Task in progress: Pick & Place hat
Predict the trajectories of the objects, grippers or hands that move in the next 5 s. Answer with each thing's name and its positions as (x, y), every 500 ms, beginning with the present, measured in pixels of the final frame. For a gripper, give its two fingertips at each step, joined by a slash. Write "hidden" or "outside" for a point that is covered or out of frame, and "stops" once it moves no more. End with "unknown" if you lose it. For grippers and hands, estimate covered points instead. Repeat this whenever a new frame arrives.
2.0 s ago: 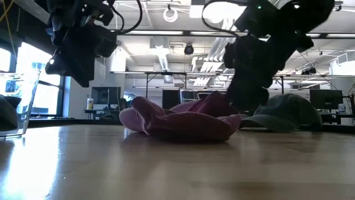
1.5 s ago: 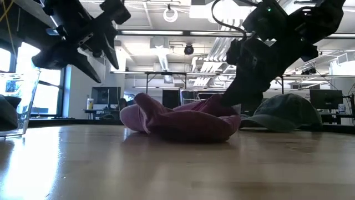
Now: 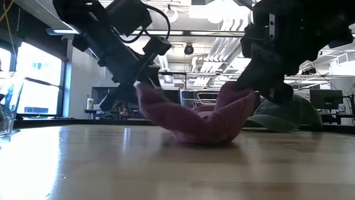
pink baseball cap: (199, 118) (201, 118) (204, 119) (206, 119) (226, 120) (235, 120) stops
robot's left gripper: (161, 112)/(168, 105) (171, 101)/(171, 100) (160, 113)/(160, 112) (156, 108)/(165, 98) (140, 69)/(138, 53) (157, 30)/(137, 20) (224, 27)/(206, 18) (250, 86)/(234, 82) (197, 128)/(181, 130) (184, 127)/(181, 126) (147, 113)/(147, 113)
robot's right gripper: (233, 90)/(233, 90) (265, 83)/(265, 84) (244, 63)/(251, 73) (213, 34)/(216, 44) (260, 110)/(260, 110) (262, 69)/(263, 70) (302, 24)/(306, 35) outside/(354, 43) (350, 25)/(343, 39) (272, 87)/(271, 88) (272, 116)/(272, 116)

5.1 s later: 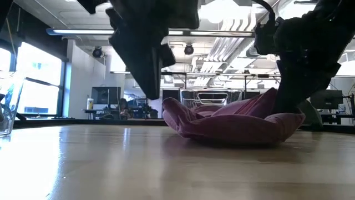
pink baseball cap: (234, 119) (235, 119) (235, 119) (235, 119) (225, 123) (222, 122) (222, 121) (223, 121) (220, 121) stops
robot's left gripper: (153, 100)/(153, 100) (179, 93)/(178, 87) (206, 106)/(206, 106) (207, 95)/(207, 95) (204, 130)/(204, 130) (180, 99)/(180, 99) (197, 80)/(191, 75) (192, 116)/(176, 111) (174, 128)/(166, 128) (215, 80)/(215, 80) (212, 78)/(211, 78)
robot's right gripper: (274, 116)/(274, 116) (291, 115)/(291, 115) (294, 114)/(294, 114) (267, 57)/(267, 57) (267, 113)/(267, 113) (284, 131)/(284, 131) (283, 77)/(283, 77) (293, 60)/(293, 60) (296, 56)/(296, 57) (276, 98)/(275, 106) (254, 121)/(254, 123)

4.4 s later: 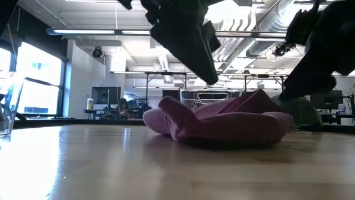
pink baseball cap: (220, 121) (220, 120) (220, 120) (219, 120) (215, 118) (211, 102) (212, 115) (209, 119) (207, 118) (210, 119) (215, 120)
robot's left gripper: (212, 82)/(211, 81) (212, 81)/(212, 81) (225, 80)/(215, 62) (201, 132)/(185, 144) (165, 138)/(153, 146) (167, 99)/(165, 98) (156, 95)/(146, 80) (199, 70)/(207, 67) (205, 93)/(216, 90) (198, 112)/(204, 111) (154, 107)/(164, 106)
robot's right gripper: (285, 85)/(280, 97) (255, 119)/(254, 122) (252, 117)/(252, 117) (251, 115)/(251, 115) (256, 115)/(256, 116) (261, 115)/(261, 116) (259, 114)/(259, 114) (257, 111)/(257, 111) (253, 105)/(253, 106) (259, 116)/(259, 116) (266, 107)/(267, 110)

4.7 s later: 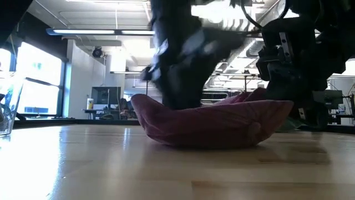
pink baseball cap: (212, 119) (216, 121) (221, 122) (240, 114) (281, 93) (289, 102) (289, 118) (288, 126) (288, 119) (282, 124) (277, 123)
robot's left gripper: (182, 124)/(191, 124) (144, 66)/(155, 62) (114, 107)/(130, 96) (172, 107)/(180, 96) (212, 70)/(212, 70) (208, 82)/(208, 82) (209, 99)/(209, 99) (211, 101)/(211, 101) (211, 101)/(211, 100) (206, 103)/(206, 103) (198, 110)/(199, 110)
robot's right gripper: (258, 113)/(258, 115) (276, 102)/(278, 117) (276, 35)/(274, 59) outside/(272, 21) (287, 2)/(274, 15) (275, 92)/(256, 92) (263, 125)/(245, 119) (252, 141)/(246, 138) (231, 108)/(230, 107) (239, 101)/(228, 99) (328, 19)/(290, 41)

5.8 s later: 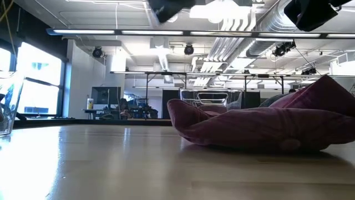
pink baseball cap: (270, 119) (270, 119) (276, 118) (284, 92) (307, 40) (309, 50) (292, 97) (277, 121) (277, 121) (274, 122) (261, 124)
robot's left gripper: (192, 9)/outside (215, 101)/(196, 116) (201, 127)/(187, 143) (233, 53)/(233, 53) outside outside (244, 78)/(245, 73) (185, 80)/(187, 68) (191, 91)/(195, 83) (215, 87)/(219, 81) (199, 92)/(203, 88)
robot's right gripper: (334, 5)/(301, 28) (334, 4)/(304, 29) (332, 2)/(304, 28) outside outside outside outside outside/(307, 21) (317, 80)/(318, 107) (289, 92)/(294, 123) (285, 66)/(287, 102)

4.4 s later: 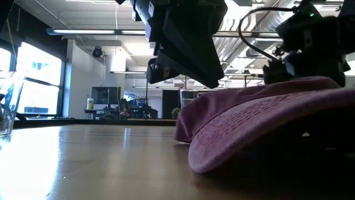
pink baseball cap: (277, 121) (263, 123) (244, 120) (246, 93) (267, 74) (271, 58) (262, 50) (245, 50) (219, 58) (223, 73) (250, 89)
robot's left gripper: (215, 85)/(219, 79) (206, 95)/(210, 91) (196, 78)/(200, 74) (231, 2)/outside outside outside outside outside outside outside outside
robot's right gripper: (299, 100)/(304, 128) (284, 68)/(286, 103) (273, 56)/(270, 72) outside outside outside outside outside outside outside outside/(276, 5)

